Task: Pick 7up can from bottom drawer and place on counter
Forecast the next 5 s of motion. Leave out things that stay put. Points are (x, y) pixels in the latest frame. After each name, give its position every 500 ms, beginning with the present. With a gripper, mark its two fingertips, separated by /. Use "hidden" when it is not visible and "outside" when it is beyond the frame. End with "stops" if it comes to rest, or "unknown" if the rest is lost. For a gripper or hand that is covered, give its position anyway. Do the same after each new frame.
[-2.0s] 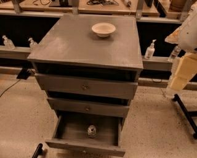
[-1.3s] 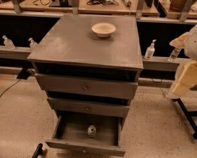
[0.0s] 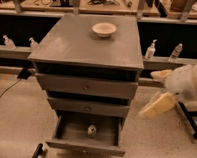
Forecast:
robot gripper: (151, 74)/(140, 115) (134, 82)/(120, 121) (127, 85)/(117, 124) (117, 99)/(109, 138) (111, 107)/(104, 146) (110, 109)/(102, 148) (105, 114)/(94, 151) (98, 118)/(86, 153) (99, 119)/(85, 152) (100, 118)/(86, 149) (101, 117)/(87, 142)

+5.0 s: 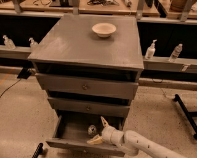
robot gripper: (101, 117)/(87, 142) (100, 118)/(87, 142) (99, 118)/(86, 141) (99, 119)/(84, 139) (100, 120)/(84, 139) (100, 120)/(84, 138) (99, 118)/(86, 138) (98, 117)/(86, 137) (97, 117)/(87, 137) (96, 118)/(88, 135) (92, 122)/(90, 131)

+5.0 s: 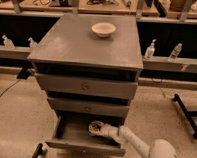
7up soda can: (93, 129) (93, 129) (96, 131) (103, 134) (109, 132) (114, 128) (118, 124) (118, 120) (118, 116) (118, 111) (118, 103)
robot gripper: (92, 122)/(90, 131) (93, 122)/(90, 132) (96, 123)/(94, 135) (101, 126)/(102, 139) (108, 124)/(109, 137) (113, 119)/(114, 134) (117, 114)/(117, 128) (117, 111)/(118, 125) (117, 106)/(118, 121) (116, 101)/(118, 117) (114, 92)/(119, 110)

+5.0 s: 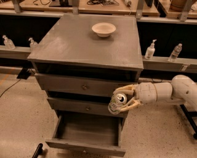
7up soda can: (118, 103) (116, 90) (114, 77) (113, 67) (112, 63) (112, 60) (113, 58) (111, 55) (109, 48) (115, 48) (116, 49)
robot gripper: (114, 92)/(119, 110) (111, 78)/(116, 96) (109, 64)/(114, 81) (109, 54)/(112, 70) (109, 50)/(112, 65) (110, 47)/(111, 61) (111, 46)/(110, 60) (110, 42)/(108, 56) (108, 35)/(104, 48) (114, 35)/(109, 46) (115, 36)/(110, 47)

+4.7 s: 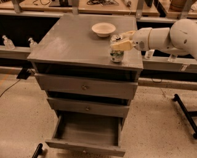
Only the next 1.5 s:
robot gripper: (116, 35)/(111, 47) (115, 36)/(110, 47) (116, 34)/(110, 45) (124, 30)/(110, 50)

